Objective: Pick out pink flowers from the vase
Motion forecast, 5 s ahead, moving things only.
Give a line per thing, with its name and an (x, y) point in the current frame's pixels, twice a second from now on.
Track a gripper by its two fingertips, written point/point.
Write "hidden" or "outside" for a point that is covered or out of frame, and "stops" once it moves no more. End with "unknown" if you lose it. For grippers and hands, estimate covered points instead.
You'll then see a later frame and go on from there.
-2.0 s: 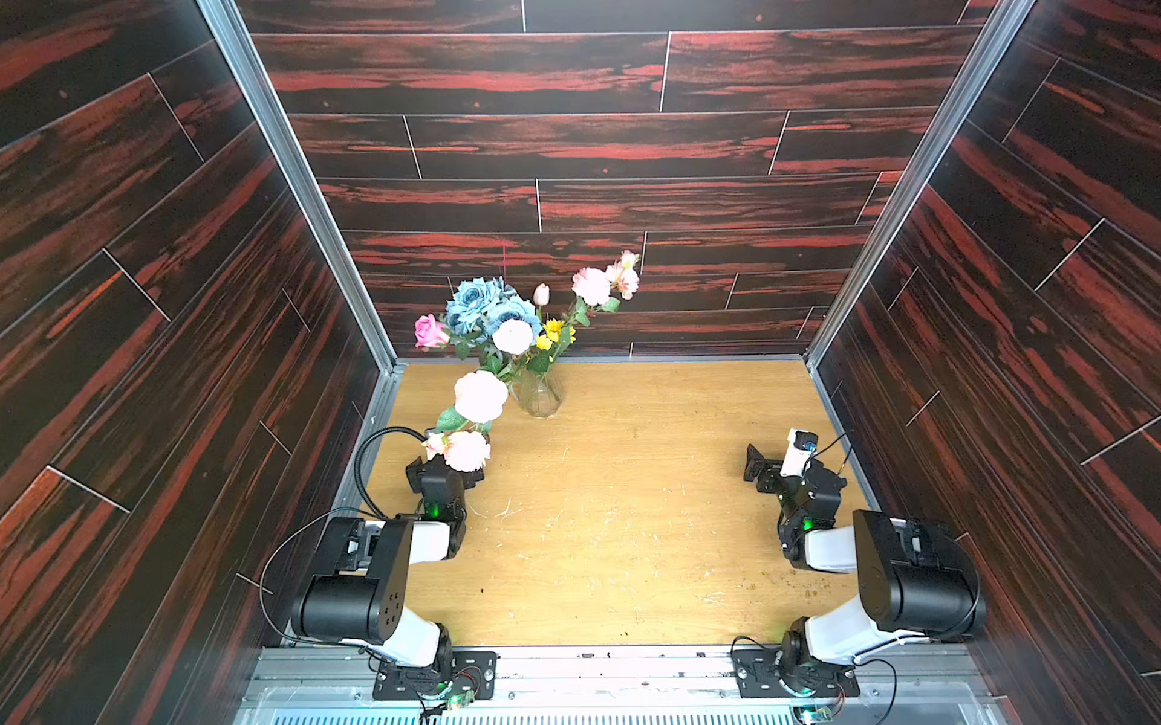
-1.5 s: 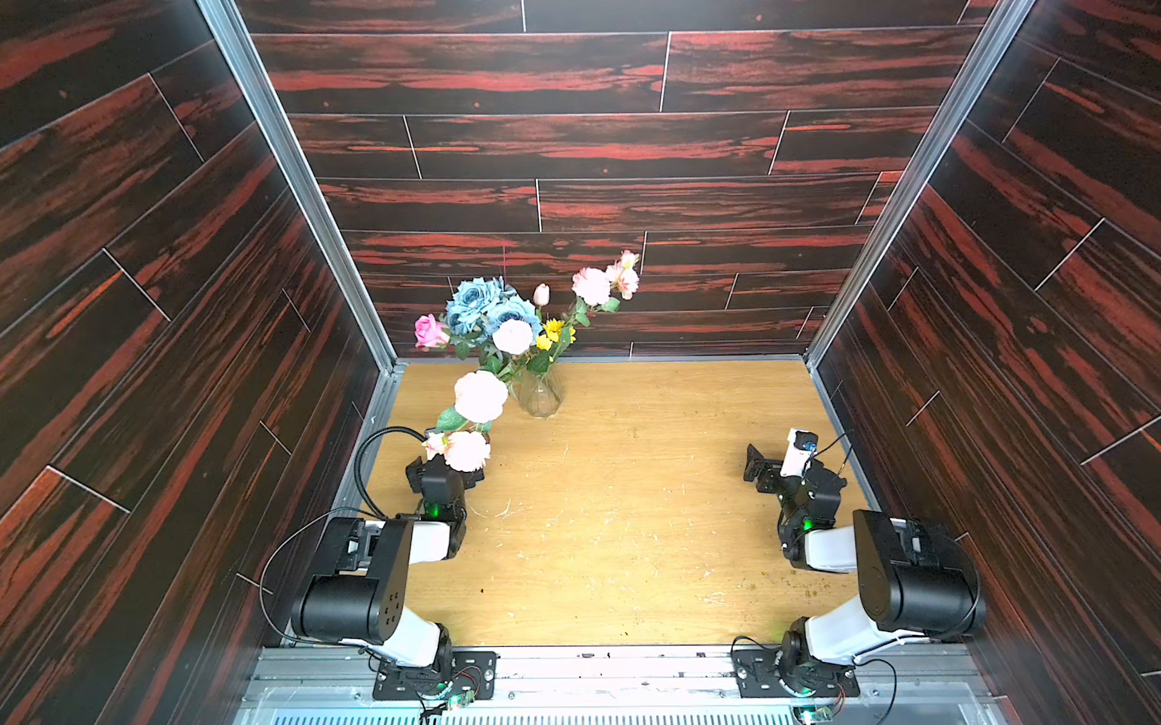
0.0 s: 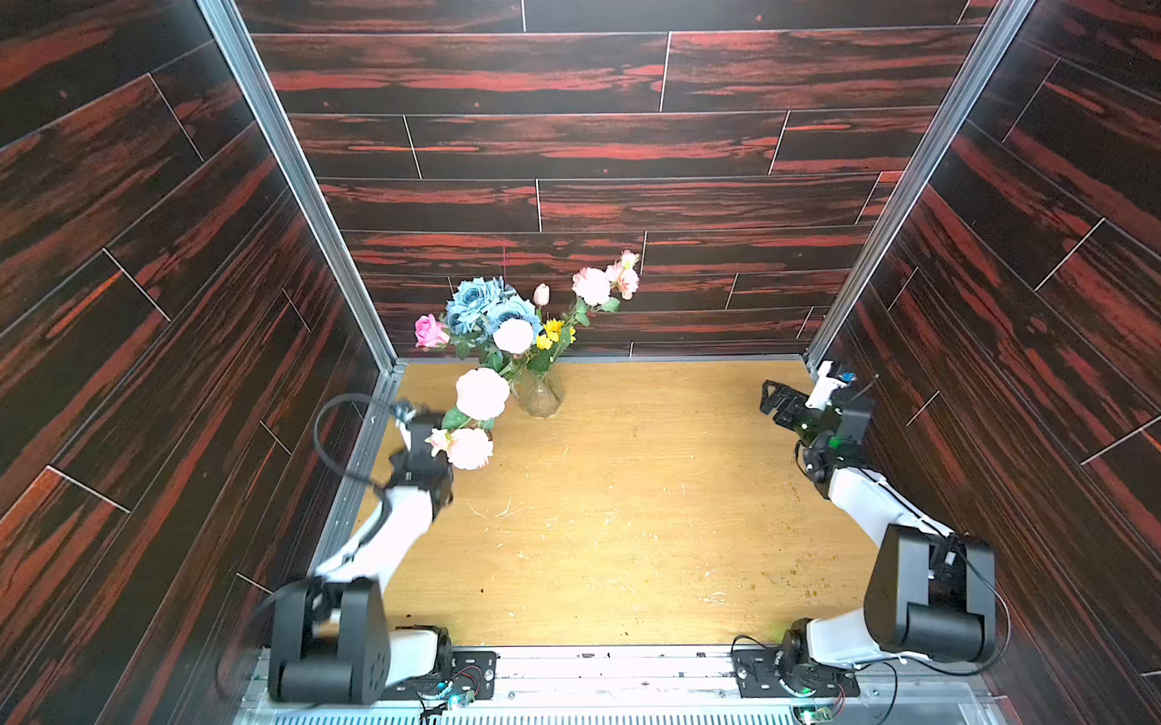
large pale pink peony spray: (483, 406) (484, 410) (479, 408) (481, 408) (481, 408) (481, 408) (455, 384) (466, 375) (448, 370) (442, 364) (436, 348)
robot's left gripper: (411, 453)/(452, 429) (452, 472)/(491, 456) (495, 461)/(534, 455) (514, 422)/(554, 416) (530, 405)/(561, 404) (528, 401)/(561, 408) (493, 381)/(522, 379) (519, 370)/(536, 370) (519, 365)/(536, 364) (512, 364)/(524, 362) (513, 357)/(519, 356)
robot's right gripper: (771, 383)/(807, 400) (705, 412)/(732, 423) (690, 412)/(713, 418) (690, 415)/(713, 420) (692, 419)/(716, 424) (689, 421)/(712, 428) stops

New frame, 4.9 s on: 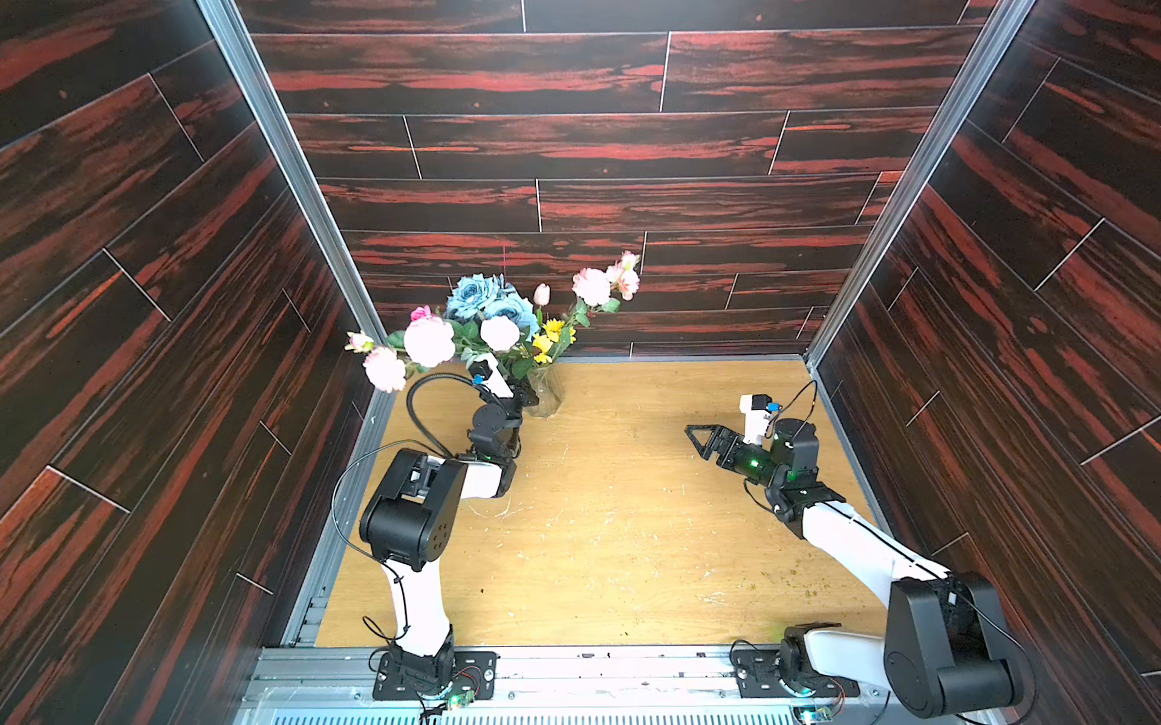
large pale pink peony spray: (437, 355) (433, 321) (432, 285) (416, 242) (387, 190) (400, 206) (444, 246) (490, 279) (570, 304) (620, 312) (656, 329)
single pale pink rose: (513, 357) (522, 354) (535, 355) (533, 357) (522, 359) (522, 359) (520, 360) (519, 361) (517, 361) (522, 361) (539, 359)
robot's left gripper: (512, 358)/(520, 357) (512, 344)/(514, 343) (506, 330)/(508, 330) (493, 305)/(496, 305) (480, 273)/(483, 273) (486, 305)/(488, 305) (515, 353)/(517, 353) (550, 376)/(552, 377) (601, 401)/(603, 402) (633, 411)/(634, 412) (657, 430)/(658, 431)
robot's right gripper: (689, 425)/(713, 434) (689, 425)/(713, 434) (689, 426)/(712, 435) (687, 427)/(711, 436) (686, 428)/(709, 436) (684, 429)/(705, 438) (677, 432)/(698, 439) (663, 434)/(682, 431) (650, 450)/(668, 433) stops

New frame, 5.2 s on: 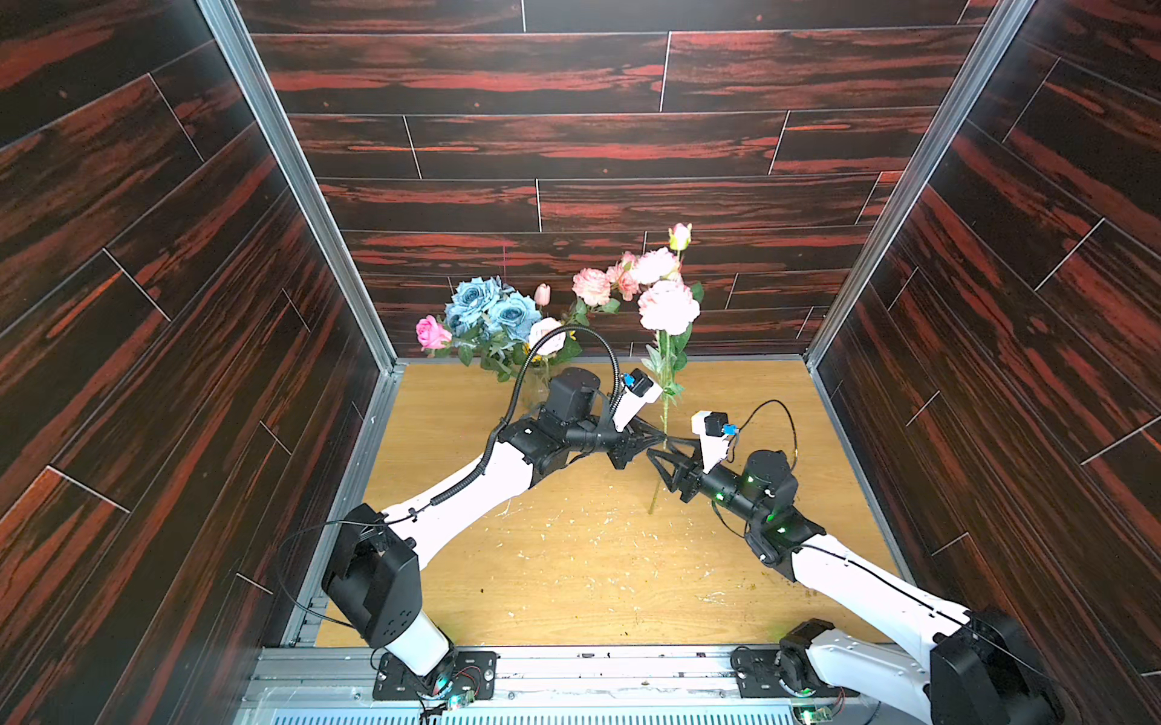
large pale pink peony spray: (668, 335) (665, 335) (696, 328) (722, 355) (743, 407) (740, 439) stops
single pale pink rose: (544, 359) (546, 357) (537, 356) (525, 358) stops
robot's left gripper: (663, 436)/(664, 437) (661, 430)/(669, 440) (615, 431)/(649, 461) (612, 421)/(648, 447) (591, 413)/(633, 426) (589, 412)/(632, 421) (591, 422)/(633, 430) (572, 421)/(616, 429) (531, 430)/(573, 433) (511, 406)/(555, 405) (520, 380)/(556, 382)
robot's right gripper: (651, 448)/(666, 437) (656, 445)/(657, 444) (682, 424)/(683, 424) (714, 422)/(715, 422) (735, 463)/(736, 463) (728, 481)/(729, 481) (724, 482)/(728, 484) (723, 442)/(750, 451) (693, 450)/(720, 454) (682, 442)/(706, 445) (681, 444)/(706, 448)

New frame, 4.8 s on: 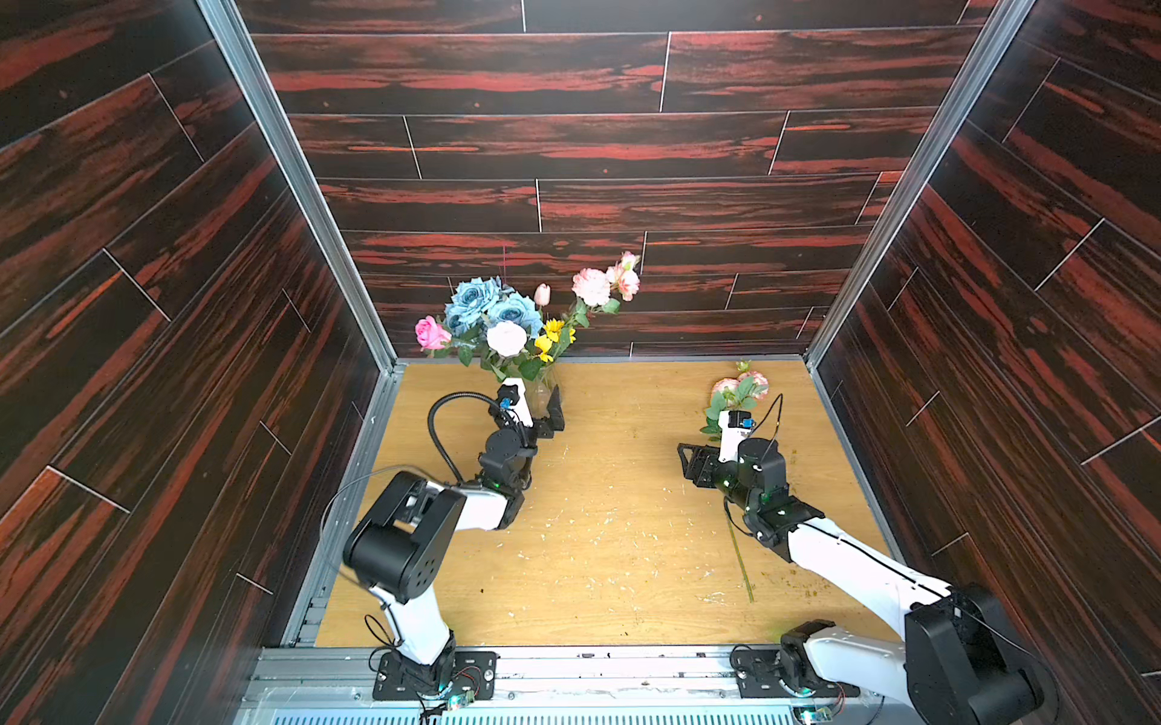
single pale pink rose: (519, 359) (518, 359) (518, 358) (518, 356) (511, 346) (510, 319) (515, 291) (593, 323) (638, 346) (665, 373) (680, 395)
robot's left gripper: (515, 386)/(557, 387) (524, 363)/(550, 367) (531, 366)/(551, 370) (531, 353)/(543, 355) (535, 352)/(537, 352) (533, 328)/(536, 329) (541, 294)/(544, 296) (626, 356)/(628, 358) (659, 389)/(660, 391) (681, 425)/(682, 428) (679, 441)/(680, 443)
robot's right gripper: (682, 442)/(706, 445) (681, 446)/(705, 450) (679, 448)/(703, 452) (678, 448)/(703, 451) (677, 447)/(702, 450) (676, 447)/(700, 450) (673, 447)/(699, 449) (666, 443)/(698, 443) (658, 454)/(684, 443) (657, 455)/(675, 444) (665, 451)/(667, 449)

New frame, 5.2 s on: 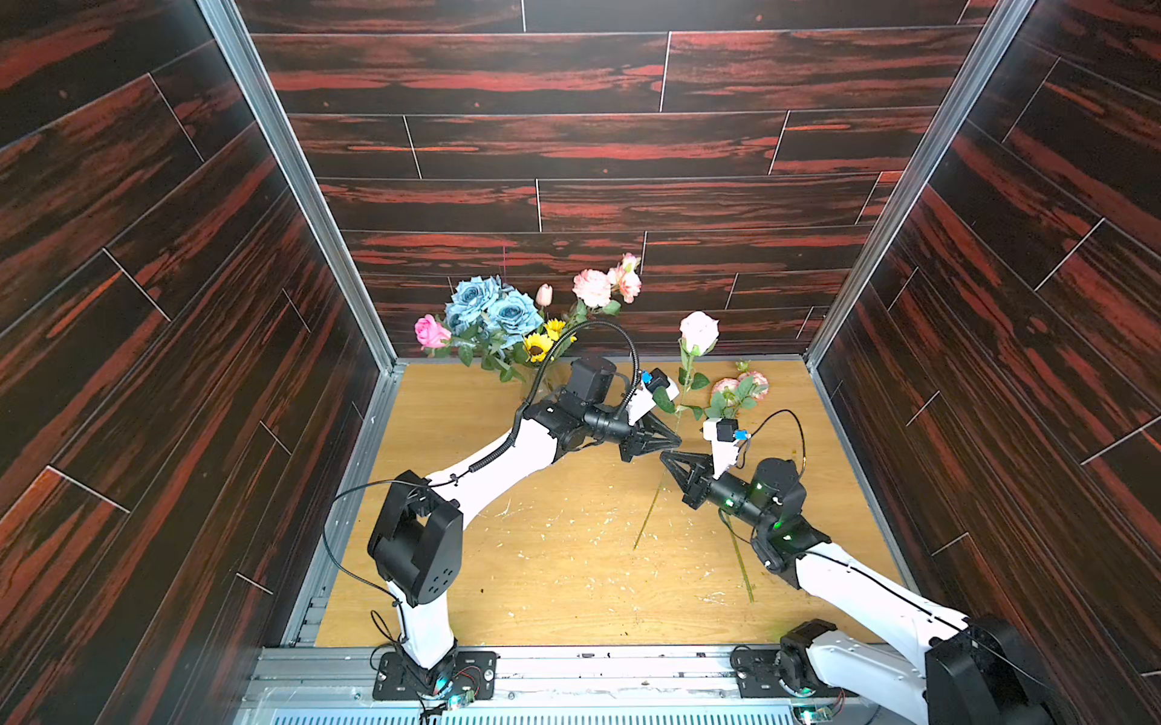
single pale pink rose: (682, 399) (689, 399) (726, 373) (734, 378) (731, 435) (733, 448) stops
robot's left gripper: (680, 441)/(681, 443) (665, 424)/(681, 452) (614, 418)/(647, 450) (592, 417)/(632, 438) (606, 422)/(644, 436) (586, 419)/(618, 418) (593, 418)/(622, 420) (572, 413)/(612, 420) (558, 388)/(601, 403) (563, 347)/(604, 360) (553, 335)/(585, 343)
robot's right gripper: (664, 451)/(665, 451) (669, 452)/(670, 451) (713, 420)/(714, 420) (721, 415)/(722, 415) (721, 465)/(722, 465) (721, 474)/(722, 475) (720, 464)/(740, 470) (713, 432)/(743, 439) (688, 449)/(717, 453) stops

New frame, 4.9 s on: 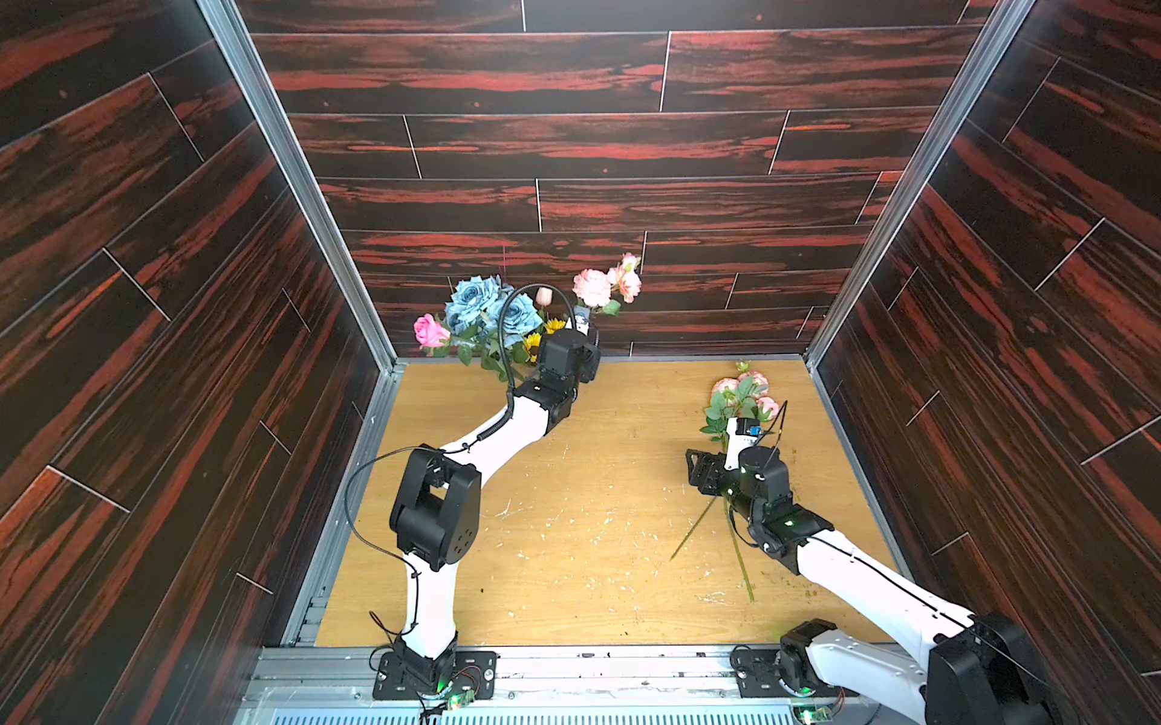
peach-pink peony spray: (591, 310) (595, 312) (593, 307) (593, 308) (591, 308) (591, 308) (591, 302) (589, 286) (583, 246) (565, 180) (605, 218)
robot's left gripper: (555, 337)/(589, 346) (566, 333)/(582, 338) (574, 330)/(579, 331) (576, 328)/(577, 328) (560, 323)/(593, 333) (564, 308)/(585, 315) (575, 317)/(578, 318) (574, 305)/(577, 305) (570, 273)/(573, 274) (561, 224)/(565, 225) (600, 254)/(602, 255)
robot's right gripper: (691, 449)/(720, 454) (689, 450)/(718, 455) (688, 451)/(717, 455) (688, 451)/(716, 455) (687, 451)/(715, 456) (686, 452)/(714, 456) (685, 453)/(713, 457) (685, 453)/(713, 457) (684, 454)/(712, 457) (683, 455)/(711, 458) (669, 454)/(695, 453)

